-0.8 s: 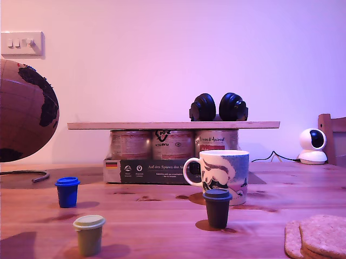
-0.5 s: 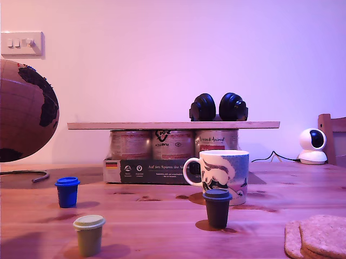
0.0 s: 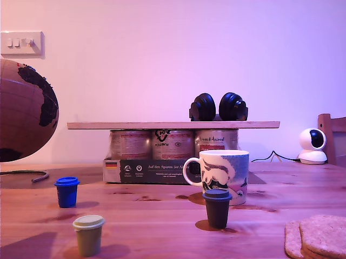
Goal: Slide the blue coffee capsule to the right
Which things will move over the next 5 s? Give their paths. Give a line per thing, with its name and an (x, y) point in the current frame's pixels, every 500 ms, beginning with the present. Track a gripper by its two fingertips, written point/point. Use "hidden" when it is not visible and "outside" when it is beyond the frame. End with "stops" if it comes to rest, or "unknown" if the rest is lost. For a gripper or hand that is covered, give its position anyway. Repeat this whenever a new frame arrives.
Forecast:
blue coffee capsule: (67, 192) (67, 192) (67, 192) (67, 192) (67, 192) (67, 192) (67, 192) (75, 191) (84, 191) (102, 192) (116, 190)
black robot gripper: outside outside outside outside (9, 170)/(12, 168) (44, 182)/(48, 179) (51, 190)/(54, 187) (62, 189)/(65, 186) (70, 188)/(74, 185) (88, 188)/(91, 185) (103, 194)/(106, 192)

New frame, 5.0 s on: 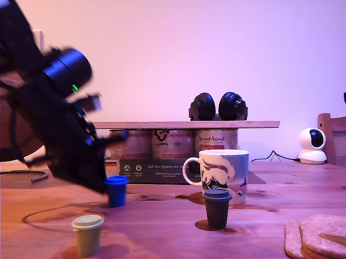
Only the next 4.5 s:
blue coffee capsule: (116, 190) (138, 191) (138, 191) (154, 192) (171, 194) (181, 195) stops
black robot gripper: (103, 194)/(106, 192) (131, 183)/(135, 181) (124, 190)/(128, 188) (127, 193)/(131, 191) (130, 196)/(134, 194) (125, 195)/(129, 192) (96, 160)/(100, 158) (52, 109)/(56, 107) outside outside

